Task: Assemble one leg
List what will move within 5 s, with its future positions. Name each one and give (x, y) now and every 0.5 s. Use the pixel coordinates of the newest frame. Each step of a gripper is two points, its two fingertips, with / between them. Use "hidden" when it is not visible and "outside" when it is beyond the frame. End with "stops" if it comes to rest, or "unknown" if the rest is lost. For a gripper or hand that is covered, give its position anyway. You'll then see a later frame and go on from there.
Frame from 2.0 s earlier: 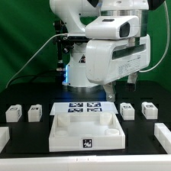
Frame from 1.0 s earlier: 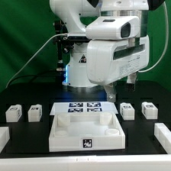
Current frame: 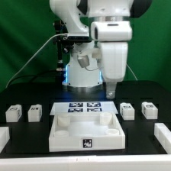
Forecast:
white square tabletop: (87, 132) (87, 132) (87, 132) (89, 133) (92, 135) (91, 135) (95, 137) (115, 143) (127, 143) (129, 143) (129, 143)
gripper: (112, 96)/(108, 90) (89, 108)/(84, 100) (88, 124)/(84, 114) (88, 125)/(85, 116) (86, 121)/(86, 120) (86, 121)/(86, 120) (89, 123)/(88, 122) (110, 130)/(110, 129) (124, 130)/(124, 129) (125, 132)/(123, 128) (126, 136)/(122, 125)

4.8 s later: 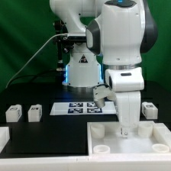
gripper: (126, 135)/(122, 125) (126, 136)/(121, 125) (125, 133)/(122, 122) (137, 115)/(146, 107) (142, 112)/(162, 107) (142, 112)/(166, 108) (144, 107)/(167, 104) (144, 109)/(167, 107) (144, 108)/(165, 107) (140, 110)/(161, 110) (145, 111)/(157, 110)

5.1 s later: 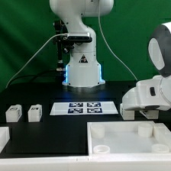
white table leg with tags: (149, 110) (149, 108) (151, 91) (152, 88) (153, 88) (153, 87) (154, 87) (159, 88) (169, 93) (167, 98) (164, 114)
gripper: (145, 111)/(157, 110) (146, 110)/(156, 110) (148, 92)/(159, 92) (150, 88)/(161, 87) (154, 88)/(166, 87) (156, 88)/(168, 86) (147, 80)/(159, 78) (150, 79)/(163, 77) (166, 86)/outside (156, 93)/(169, 91) (157, 107)/(169, 105)

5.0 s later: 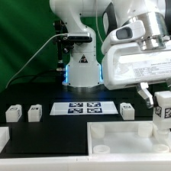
white table leg with tags: (164, 114) (162, 123) (162, 128) (162, 131) (162, 131) (162, 131) (162, 131) (163, 131) stops
gripper: (157, 107)/(169, 105) (154, 116)/(168, 113) (153, 123)/(167, 120) (153, 124)/(167, 121) (145, 125)/outside (145, 125)/outside (145, 126)/outside (151, 121)/outside (154, 119)/outside (152, 124)/outside (145, 129)/outside

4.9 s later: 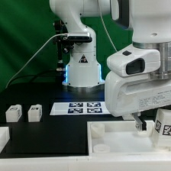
white table leg with tags: (164, 131) (161, 131) (161, 131) (161, 131) (162, 131) (163, 131) (162, 131) (162, 132) (162, 131) (160, 132) (158, 132)
gripper: (146, 129)/outside (152, 128)/(166, 124) (152, 127)/(166, 124) (155, 126)/(169, 128) (159, 125)/outside (165, 126)/outside (162, 124)/outside (155, 124)/outside (141, 132)/outside (141, 136)/outside (150, 133)/(166, 132)

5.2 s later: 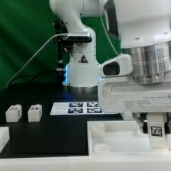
white table leg with tags: (157, 132) (157, 133) (159, 134) (161, 134) (160, 134) (160, 134) (158, 134) (159, 134) (161, 135) stops
gripper: (150, 133)/(166, 133) (151, 132)/(162, 136) (153, 130)/(160, 138) (156, 129)/outside (151, 132)/outside (144, 133)/outside (153, 132)/(167, 133) (159, 131)/(166, 136) (159, 129)/(167, 140) (154, 130)/outside (145, 135)/outside

